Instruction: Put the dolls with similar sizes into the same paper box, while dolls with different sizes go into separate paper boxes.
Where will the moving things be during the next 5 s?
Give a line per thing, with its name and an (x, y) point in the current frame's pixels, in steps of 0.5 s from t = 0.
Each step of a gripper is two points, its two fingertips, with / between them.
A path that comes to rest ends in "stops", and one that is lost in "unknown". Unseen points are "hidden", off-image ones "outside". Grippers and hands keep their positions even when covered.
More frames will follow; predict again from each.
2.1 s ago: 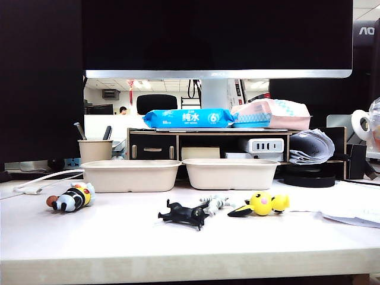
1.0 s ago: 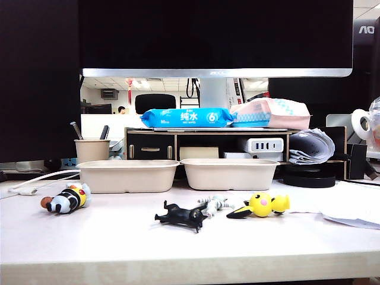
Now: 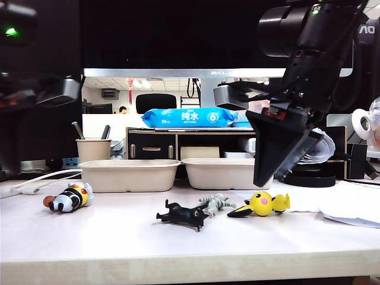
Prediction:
black, yellow and white bee doll: (70, 198) (70, 198) (71, 198) (72, 198) (72, 199) (84, 161) (112, 149) hidden hidden hidden hidden
yellow Pichu doll: (261, 204) (261, 204) (260, 204) (257, 203) (249, 185) (195, 132) (168, 129) hidden hidden hidden hidden
white striped cat figurine: (216, 204) (216, 204) (214, 203) (212, 202) (210, 202) (208, 202) (208, 202) (208, 202) (208, 202) (209, 201) (211, 198)
robot's left gripper: (15, 174)/(17, 174) (32, 162)/(59, 162) (42, 201)/(70, 200) (71, 208)/(88, 208) (74, 209)/(88, 208) (97, 151)/(110, 149) (100, 144)/(119, 143) (113, 114)/(139, 99) (140, 155)/(169, 140) (130, 164)/(146, 165) (173, 153)/(169, 163)
robot's right gripper: (259, 186)/(279, 181) (244, 201)/(265, 190) (246, 221)/(266, 208) (248, 217)/(261, 210) (251, 212)/(259, 208) (174, 126)/(185, 128) (146, 139)/(169, 143) (178, 100)/(200, 110) (205, 179)/(228, 184) (194, 214)/(215, 209) (216, 198)/(223, 197)

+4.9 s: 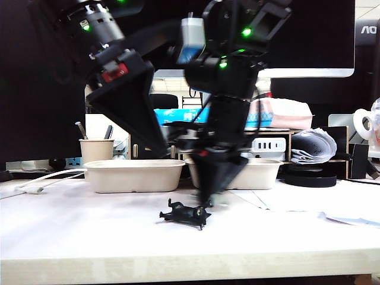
black cat figurine: (184, 215) (184, 215) (189, 210) (203, 154) hidden hidden hidden hidden hidden hidden hidden
white striped cat figurine: (211, 198) hidden (11, 200) stops
beige paper box: (233, 174) (242, 173) (242, 175) (241, 175) stops
robot's left gripper: (161, 148)/(163, 156) (191, 204)/(186, 227) (195, 215)/(194, 222) (218, 127)/(223, 131) (186, 117)/(213, 134) (37, 147)/(44, 151) outside outside (5, 211)/(50, 196) outside/(42, 200) outside/(23, 177)
robot's right gripper: (205, 208)/(212, 206) (239, 142)/(239, 142) (233, 152)/(243, 152) (237, 94)/(247, 95) (243, 94)/(253, 96) (174, 75)/(182, 83) (64, 130)/(81, 137) (82, 140)/(101, 142) (98, 118)/(117, 122) (105, 113)/(124, 118) (103, 111)/(122, 116)

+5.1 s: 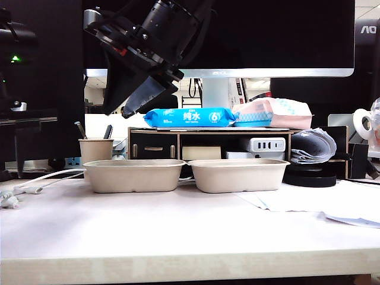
white striped cat figurine: (8, 200) (8, 200) (8, 200) (7, 200) (46, 180) (150, 95) (216, 141) hidden hidden hidden hidden
robot's left gripper: outside/(21, 178) outside/(26, 188) outside/(25, 200) outside/(12, 205) (37, 190)/(47, 187) (155, 95)/(161, 91) (218, 138)/(223, 135) (219, 145)/(236, 134) (189, 34)/(191, 33) outside outside
robot's right gripper: (103, 111)/(122, 116) (102, 110)/(122, 115) (102, 110)/(122, 115) (102, 110)/(121, 115) (146, 59)/(162, 64) (232, 76)/(247, 80) (266, 63)/(281, 63) (278, 49)/(294, 49) outside outside outside

